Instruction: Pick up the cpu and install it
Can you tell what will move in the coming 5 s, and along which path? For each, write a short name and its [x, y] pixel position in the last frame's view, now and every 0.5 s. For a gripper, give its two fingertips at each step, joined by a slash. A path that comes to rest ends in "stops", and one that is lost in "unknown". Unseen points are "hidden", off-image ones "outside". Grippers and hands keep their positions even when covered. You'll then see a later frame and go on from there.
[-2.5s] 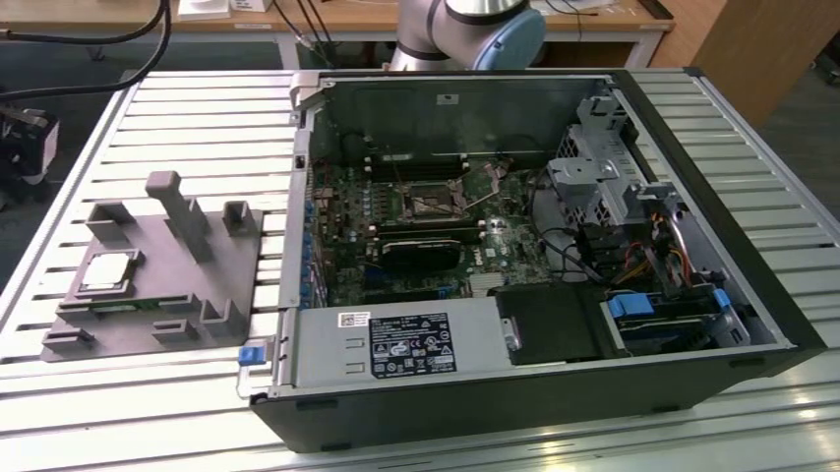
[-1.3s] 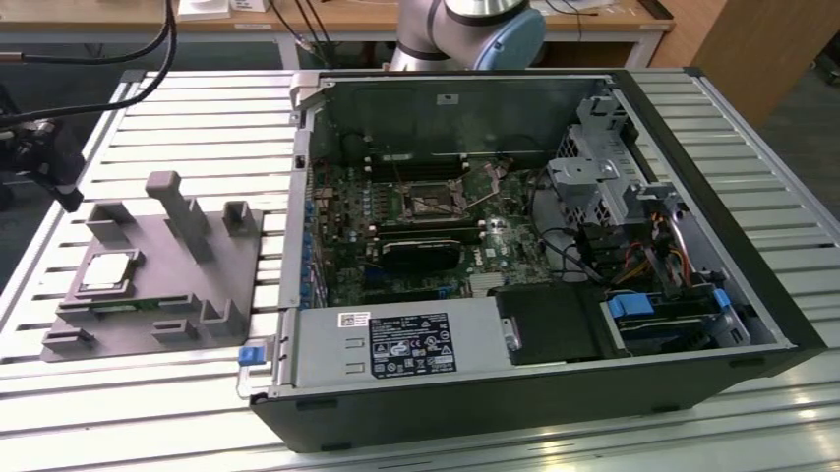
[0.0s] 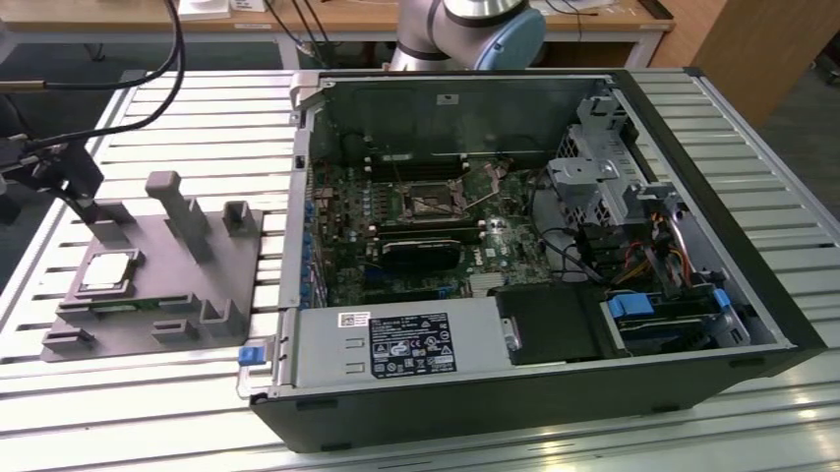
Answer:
gripper: [96, 229]/[24, 229] [101, 234]/[30, 234] [105, 238]/[35, 239] [108, 242]/[40, 243] [112, 246]/[44, 247] [115, 250]/[48, 250] [118, 253]/[52, 254] [123, 257]/[57, 259] [126, 261]/[62, 262] [128, 264]/[65, 265] [131, 266]/[68, 268]

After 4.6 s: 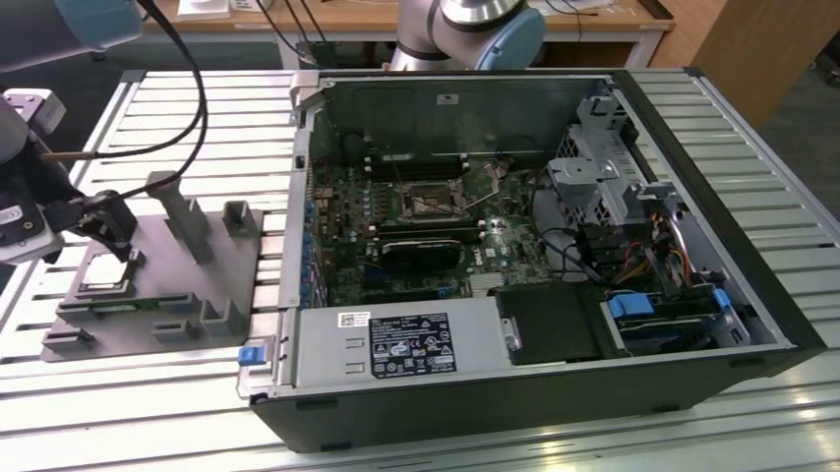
gripper: [129, 264]/[65, 266] [131, 267]/[68, 268] [133, 269]/[70, 270] [135, 271]/[73, 273] [137, 274]/[76, 275] [139, 276]/[78, 278] [138, 278]/[83, 279] [136, 278]/[87, 279] stops

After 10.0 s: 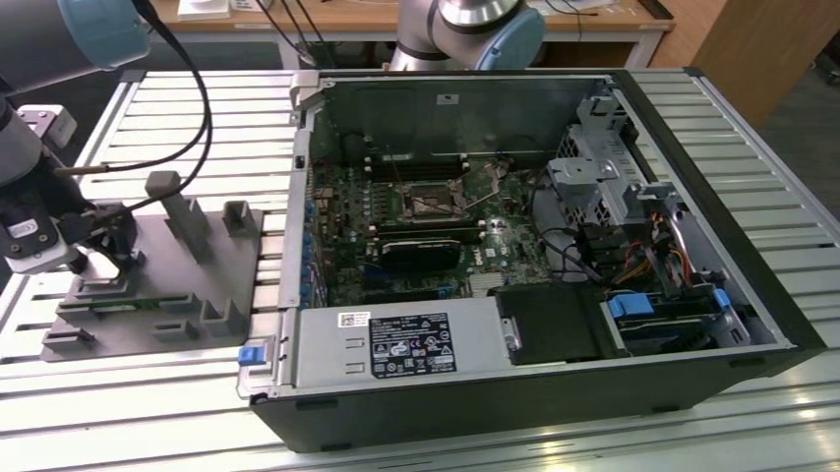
silver square CPU: [101, 266] [99, 264] [97, 262] [96, 260] [95, 259] [93, 257] [92, 256] stops

